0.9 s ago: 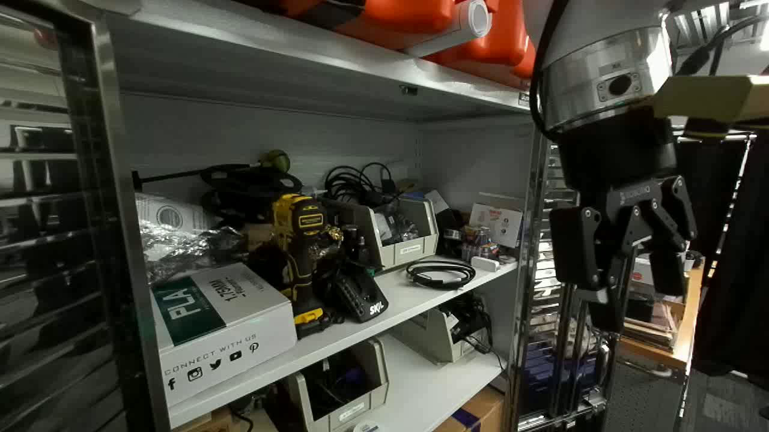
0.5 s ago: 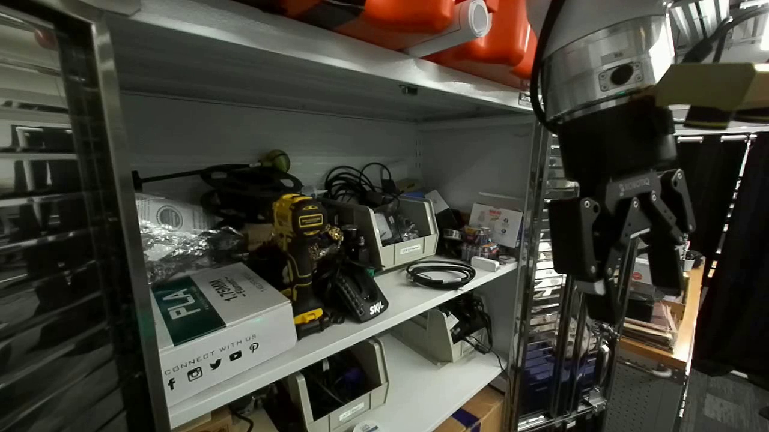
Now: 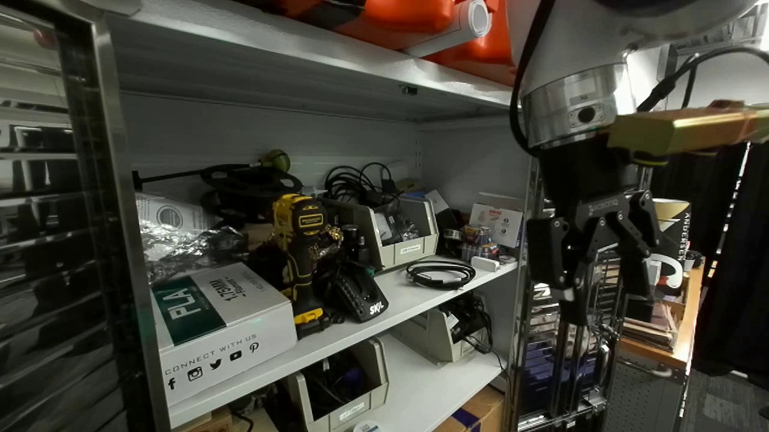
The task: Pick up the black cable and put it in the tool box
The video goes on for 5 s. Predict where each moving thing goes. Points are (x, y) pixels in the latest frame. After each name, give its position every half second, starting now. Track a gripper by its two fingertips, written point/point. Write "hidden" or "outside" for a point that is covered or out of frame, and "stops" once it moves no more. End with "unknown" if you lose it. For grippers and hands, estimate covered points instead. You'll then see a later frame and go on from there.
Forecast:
coiled black cable: (441, 274) (441, 274) (441, 274) (441, 274) (441, 274) (441, 274) (447, 275) (455, 277) (463, 278) (455, 261) (435, 232)
gripper: (634, 292)/(577, 320) (552, 308)/(501, 316) (510, 283)/(466, 282) (498, 265)/(459, 260) (503, 283)/(465, 279) (483, 284)/(455, 280) (471, 285)/(464, 284) (490, 298)/(484, 298) (491, 266)/(486, 265) (468, 242)/(463, 241) (439, 214)/(436, 213)

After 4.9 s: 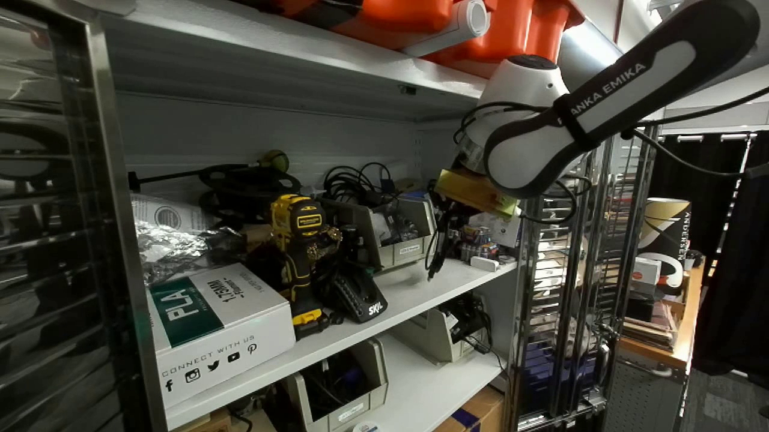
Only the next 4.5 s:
coiled black cable: (440, 242) (422, 204) (413, 207) (401, 218) (394, 222) stops
gripper: (444, 223)/(441, 221) (429, 180)/(426, 178) (417, 177)/(415, 176) (397, 190)/(394, 189) (374, 199)/(369, 197) (379, 209)/(357, 198) (364, 196)/(334, 178) (389, 206)/(354, 194) (479, 211)/(437, 213) (560, 245)/(510, 254)

